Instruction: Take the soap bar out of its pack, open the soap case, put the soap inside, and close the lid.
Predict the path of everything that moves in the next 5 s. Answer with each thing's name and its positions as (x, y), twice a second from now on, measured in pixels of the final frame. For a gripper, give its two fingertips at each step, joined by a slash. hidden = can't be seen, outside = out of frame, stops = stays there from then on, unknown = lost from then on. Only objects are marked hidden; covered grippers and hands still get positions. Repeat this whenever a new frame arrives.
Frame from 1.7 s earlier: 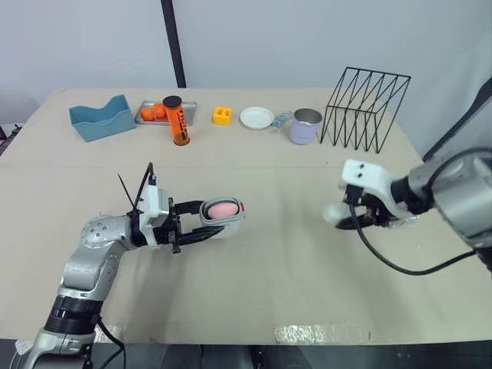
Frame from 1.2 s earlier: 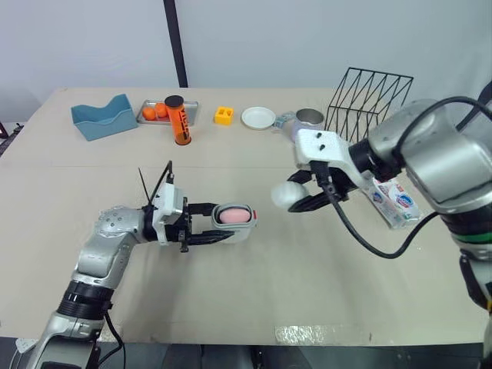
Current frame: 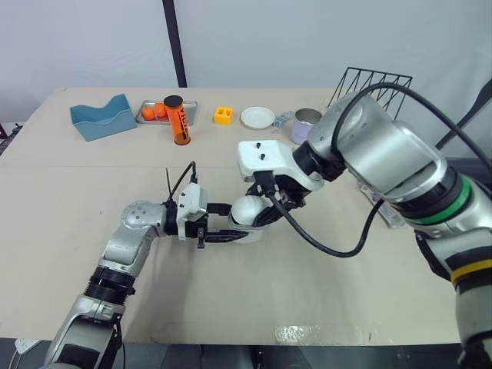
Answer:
white soap case body: (248, 224) (249, 225) (251, 225) (252, 223) (252, 222) (254, 223) (255, 223) (256, 224) (255, 219) (256, 216) (254, 213)
left gripper: (249, 234)/(245, 210) (250, 234)/(246, 210) (252, 234)/(248, 210) (254, 232)/(249, 209) (254, 232)/(250, 209) (256, 232)/(252, 210) (257, 233)/(253, 211) (258, 233)/(254, 211) (257, 228)/(253, 208) (258, 225)/(254, 204) (257, 221)/(253, 201)
right gripper: (252, 224)/(246, 198) (253, 223)/(248, 198) (255, 222)/(249, 198) (256, 224)/(250, 199) (259, 223)/(252, 199) (257, 225)/(252, 201) (258, 226)/(253, 201) (260, 226)/(254, 202) (258, 222)/(253, 200) (254, 231)/(248, 197) (260, 223)/(253, 186)

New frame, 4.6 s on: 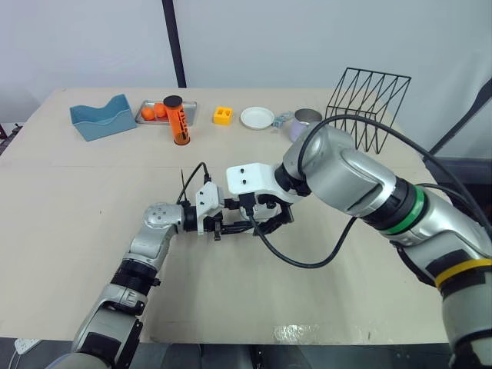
white soap case body: (256, 216) (254, 213) (252, 212) (251, 212) (250, 211) (248, 209) (247, 211) (246, 218) (246, 219) (233, 223) (231, 228)
white soap case lid: (259, 208) (257, 203) (255, 202) (254, 202) (253, 201) (252, 199) (250, 200) (248, 208) (247, 207) (233, 203) (229, 201)
left gripper: (258, 224)/(254, 204) (257, 220)/(253, 200) (256, 219)/(251, 200) (255, 218)/(250, 199) (254, 217)/(249, 198) (253, 215)/(248, 197) (251, 216)/(247, 198) (249, 224)/(244, 205) (249, 225)/(244, 206) (236, 223)/(232, 208) (233, 221)/(230, 214)
right gripper: (253, 234)/(247, 197) (262, 220)/(255, 184) (250, 182)/(247, 165) (236, 175)/(236, 171) (232, 194)/(233, 190) (231, 188)/(232, 184) (234, 174)/(235, 170) (238, 193)/(240, 189) (234, 218)/(234, 214) (255, 205)/(260, 195) (273, 210)/(282, 189)

